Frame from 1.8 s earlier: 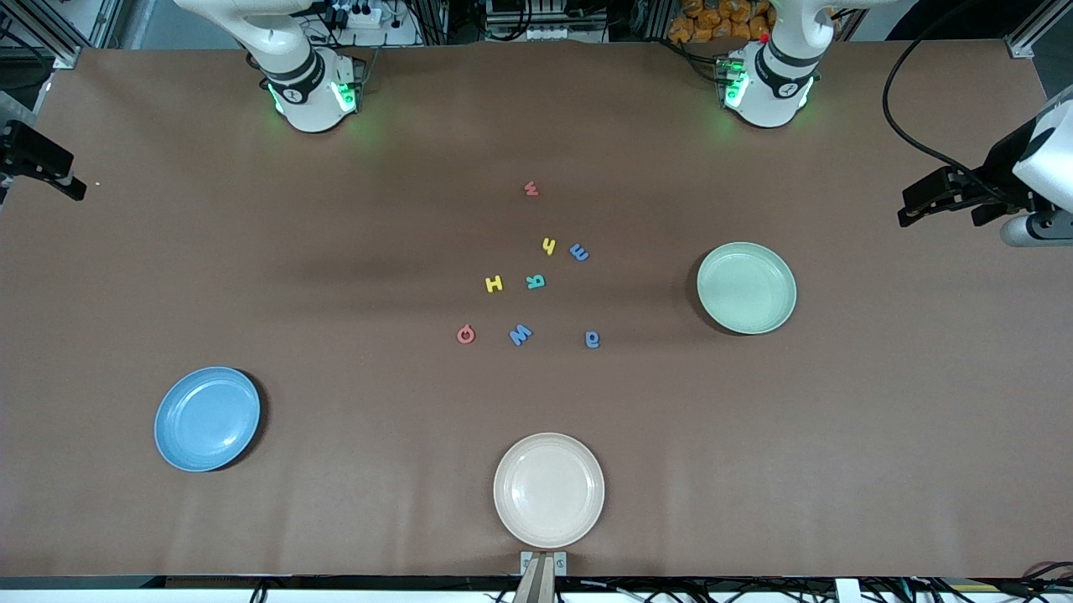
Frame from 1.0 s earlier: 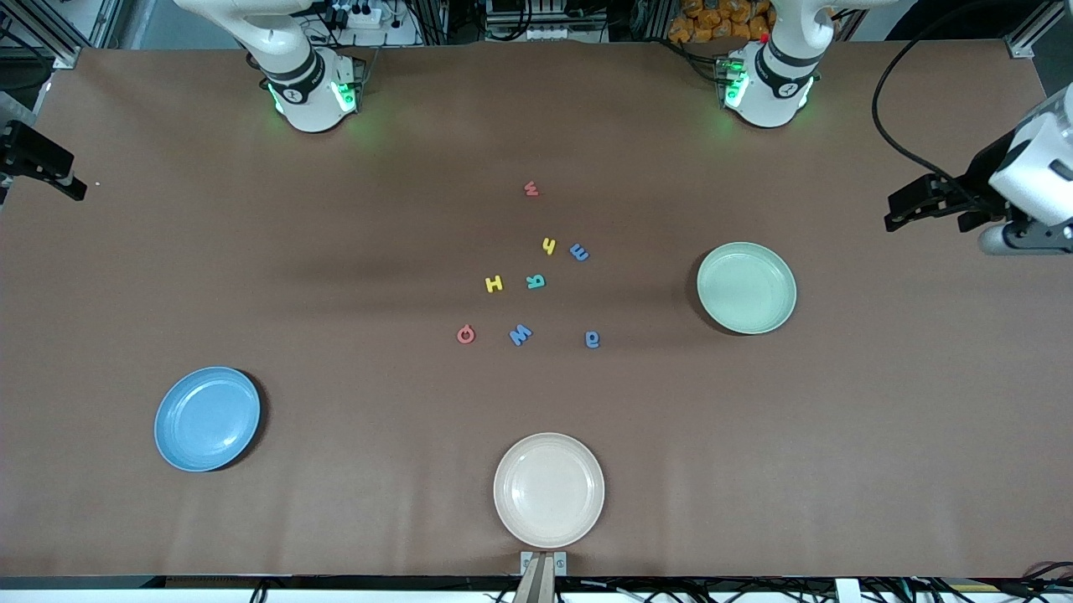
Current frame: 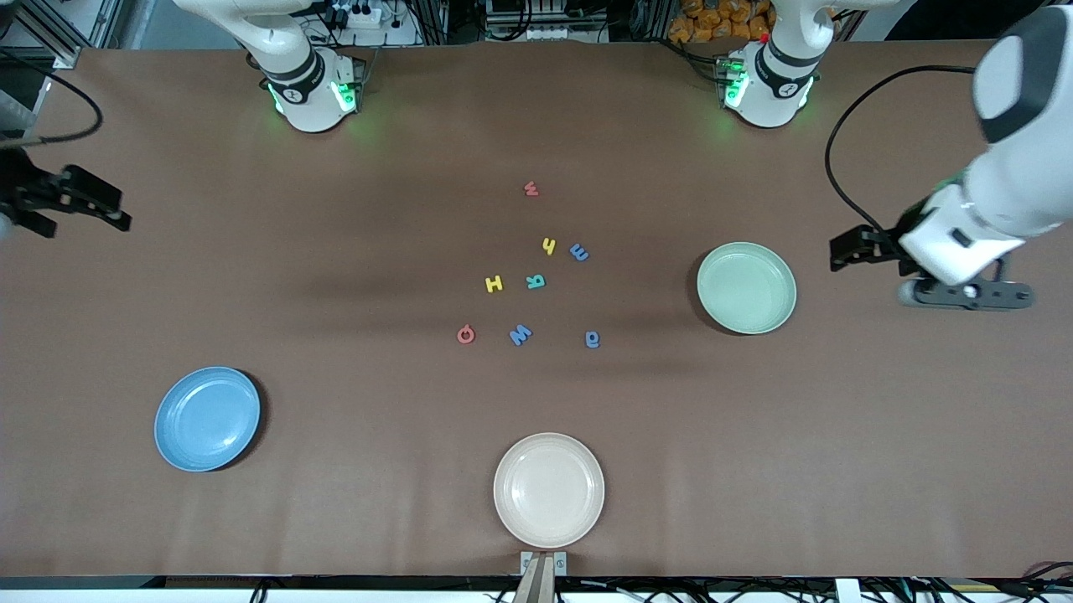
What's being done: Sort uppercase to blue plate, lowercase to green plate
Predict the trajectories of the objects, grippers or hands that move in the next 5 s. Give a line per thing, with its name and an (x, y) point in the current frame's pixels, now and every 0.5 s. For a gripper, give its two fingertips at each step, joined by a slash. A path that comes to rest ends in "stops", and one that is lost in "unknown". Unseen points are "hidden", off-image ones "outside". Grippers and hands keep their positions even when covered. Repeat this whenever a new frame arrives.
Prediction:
robot's left gripper: (833, 267)/(896, 270) (797, 252)/(860, 258) (694, 258)/(750, 265) (599, 272)/(650, 278) (568, 276)/(615, 280) (567, 303)/(612, 312) (582, 320)/(623, 332) (577, 328)/(614, 340) (575, 338)/(612, 348) (579, 337)/(606, 345) (582, 344)/(604, 350)
robot's right gripper: (59, 232)/(127, 226) (134, 271)/(195, 267) (156, 292)/(215, 289) (106, 297)/(161, 303) (68, 291)/(116, 305) (96, 318)/(140, 332) (110, 325)/(151, 340) stops

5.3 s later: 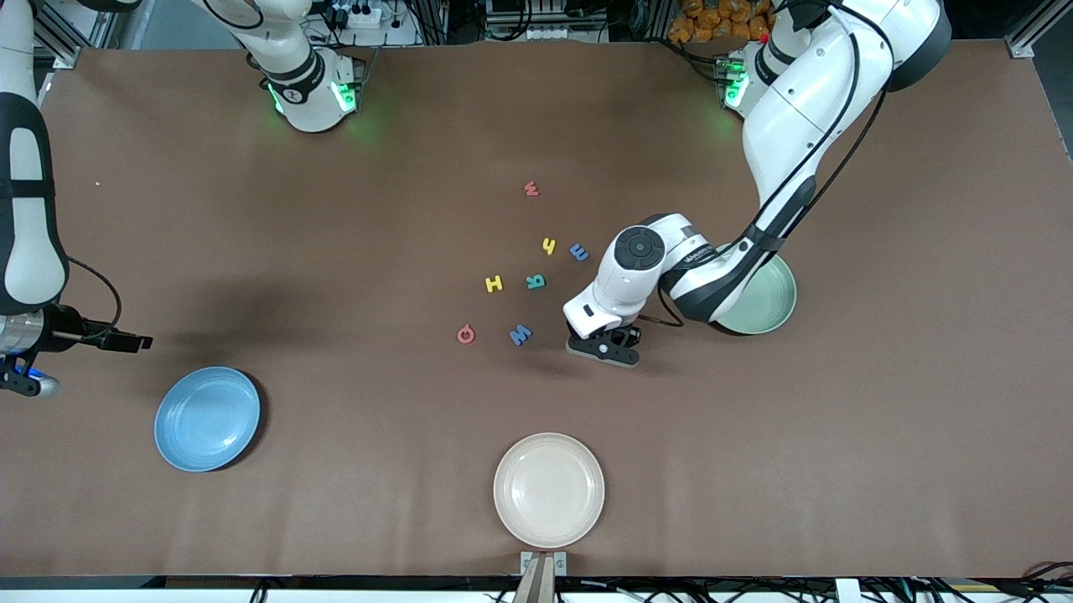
robot's left gripper: (583, 343)/(604, 349) (582, 342)/(601, 346) (583, 340)/(597, 343) (585, 340)/(597, 342) (590, 348)/(602, 350) (602, 341)/(615, 343) (694, 336)/(707, 340) (751, 322)/(763, 327) (759, 307)/(771, 311) (754, 285)/(767, 289) (748, 282)/(787, 293)
robot's right gripper: (110, 329)/(149, 343) (110, 329)/(149, 342) (111, 329)/(149, 342) (111, 329)/(150, 342) (111, 329)/(150, 343) (118, 330)/(157, 343) (180, 351)/(219, 361) (311, 347)/(357, 353) (408, 318)/(456, 311) (480, 313)/(522, 295) (517, 290)/(555, 272)

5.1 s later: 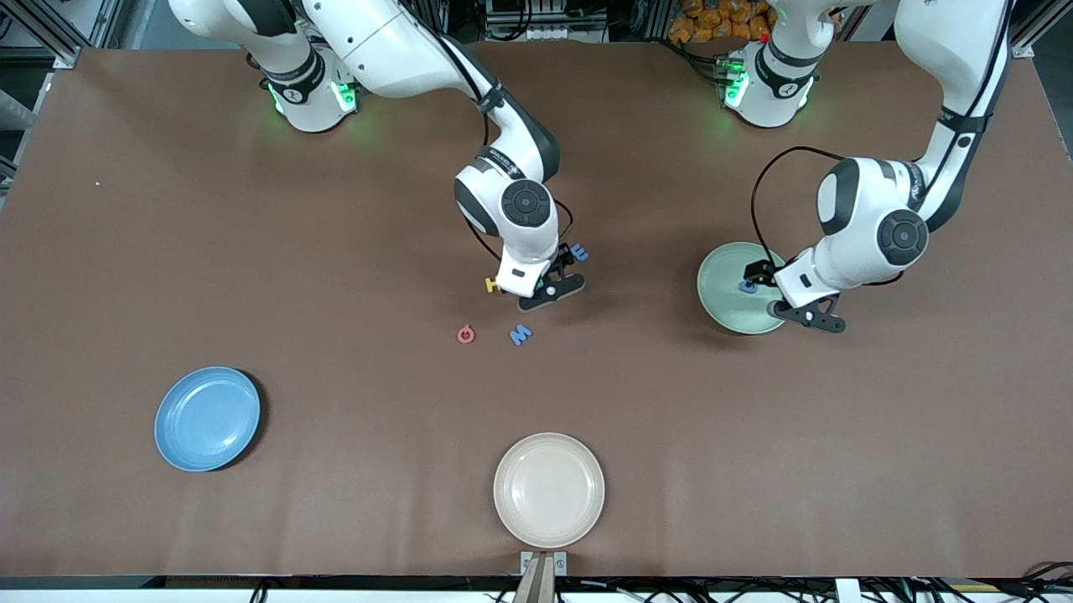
robot's left gripper: (749, 284)/(790, 296) (757, 301)/(801, 309) (758, 311)/(803, 315) (754, 325)/(799, 326) (703, 324)/(749, 325) (670, 312)/(715, 314) (652, 304)/(696, 305) (634, 295)/(678, 297) (603, 275)/(646, 276) (575, 254)/(618, 253) (563, 244)/(602, 245)
robot's right gripper: (518, 288)/(556, 272) (516, 289)/(554, 275) (519, 286)/(557, 271) (520, 279)/(558, 266) (514, 287)/(553, 275) (521, 287)/(549, 278) (527, 288)/(543, 283) (493, 310)/(510, 307) (394, 351)/(414, 353) (266, 386)/(286, 389) (215, 395)/(236, 396)

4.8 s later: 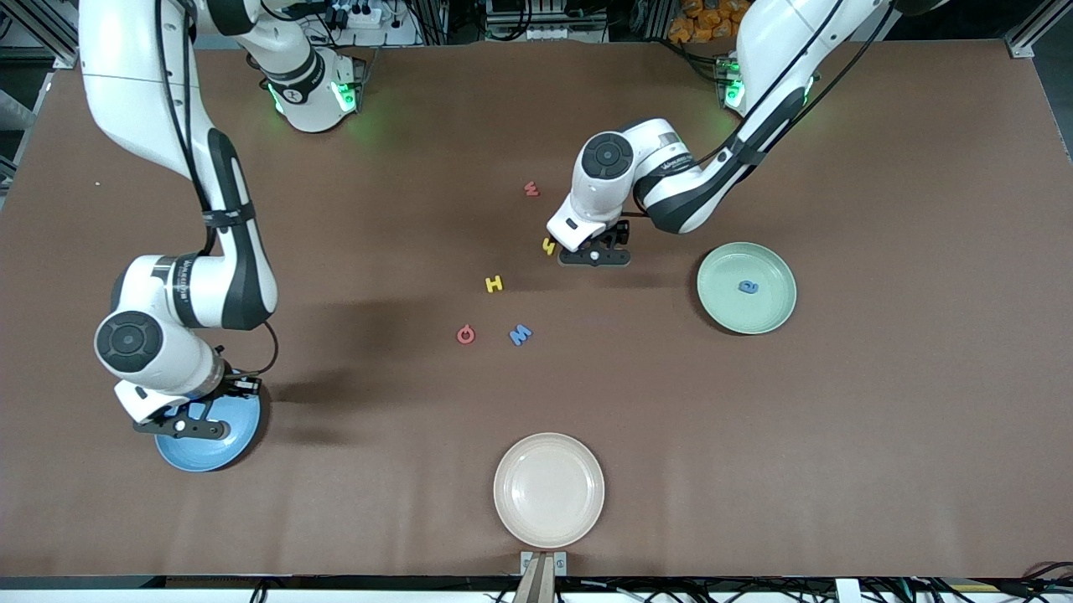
robot's left gripper: (565, 246)/(605, 246) (561, 245)/(597, 246) (566, 252)/(602, 253) (563, 250)/(598, 251) (567, 252)/(594, 252) (570, 253)/(590, 253) (570, 253)/(589, 253) (572, 254)/(586, 254) (573, 254)/(585, 254) (577, 265)/(589, 264) (579, 268)/(591, 268)
robot's right gripper: (225, 391)/(245, 394) (193, 409)/(214, 409) (188, 414)/(230, 414) (186, 414)/(238, 414) (202, 410)/(252, 410) (209, 400)/(260, 400) (195, 391)/(246, 393) (191, 389)/(242, 392) (189, 386)/(240, 389) (186, 385)/(238, 388) (200, 369)/(248, 372)

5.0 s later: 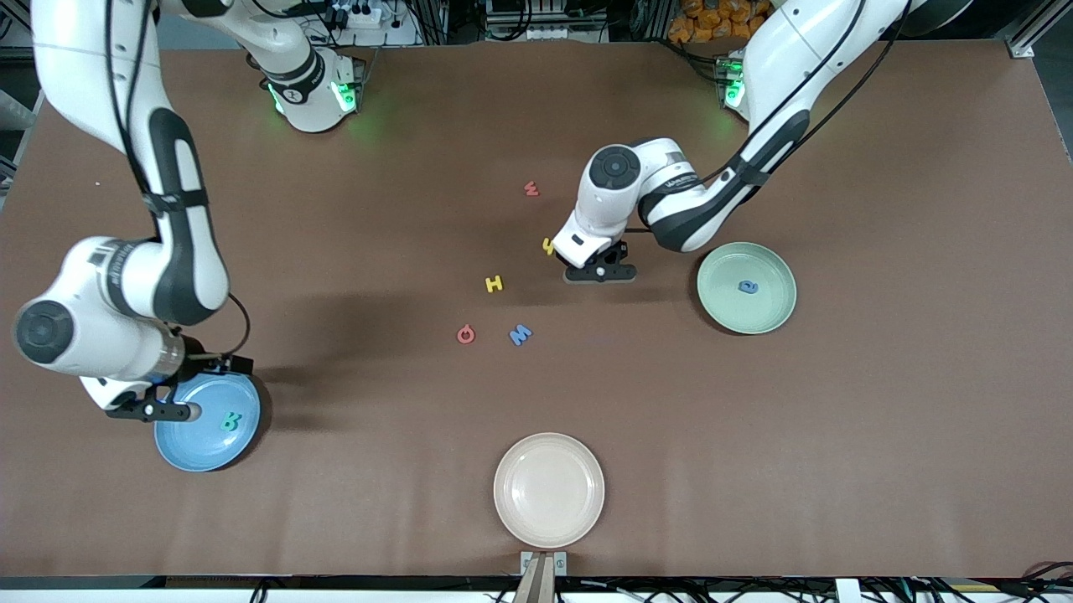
robot's left gripper: (578, 269)/(591, 268) (597, 281)/(610, 281) (641, 287)/(655, 287) (690, 287)/(703, 287) (717, 281)/(730, 283) (712, 277)/(734, 279) (707, 281)/(742, 284) (691, 300)/(727, 298) (661, 309)/(695, 303) (619, 299)/(652, 291) (608, 295)/(642, 286)
robot's right gripper: (200, 368)/(247, 371) (192, 343)/(240, 340) (256, 340)/(303, 334) (322, 338)/(369, 329) (374, 342)/(419, 339) (419, 348)/(464, 354) (432, 342)/(473, 352) (443, 334)/(483, 346) (443, 332)/(482, 345) (449, 332)/(484, 343) (462, 339)/(477, 344)

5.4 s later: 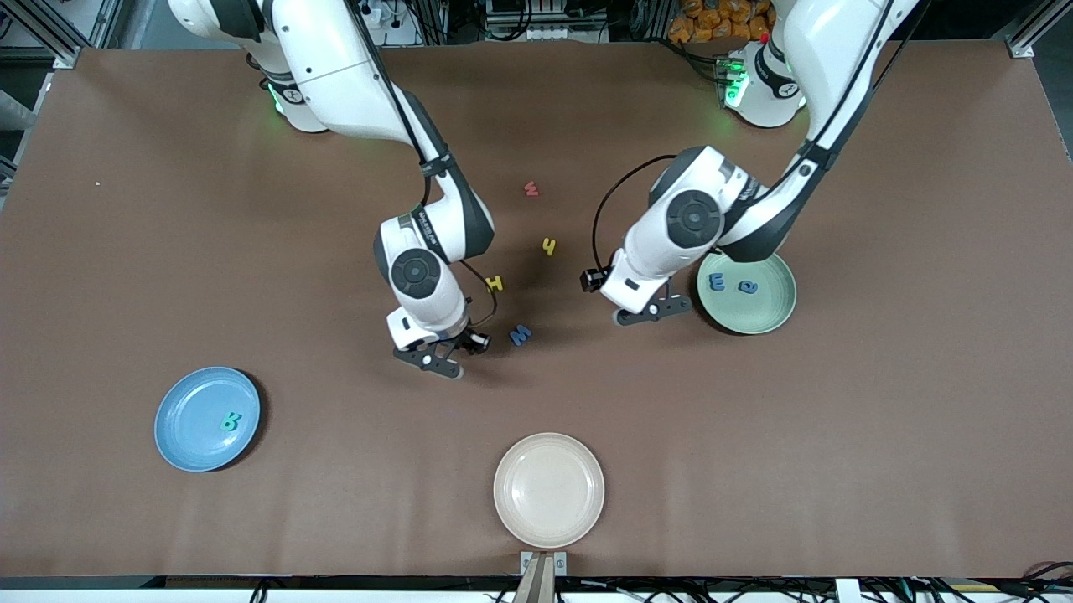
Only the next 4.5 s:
robot's left gripper: (590, 288)/(624, 280) (561, 285)/(593, 279) (541, 270)/(570, 265) (529, 261)/(558, 255) (524, 278)/(554, 272) (530, 276)/(559, 270) (531, 239)/(561, 235) (541, 236)/(570, 235) (550, 244)/(576, 243) (542, 247)/(568, 246)
robot's right gripper: (455, 345)/(470, 350) (391, 380)/(407, 384) (306, 406)/(323, 407) (208, 417)/(227, 413) (159, 417)/(190, 408) (157, 418)/(209, 402) (181, 408)/(230, 396) (193, 393)/(241, 385) (217, 371)/(260, 363) (226, 363)/(270, 357)

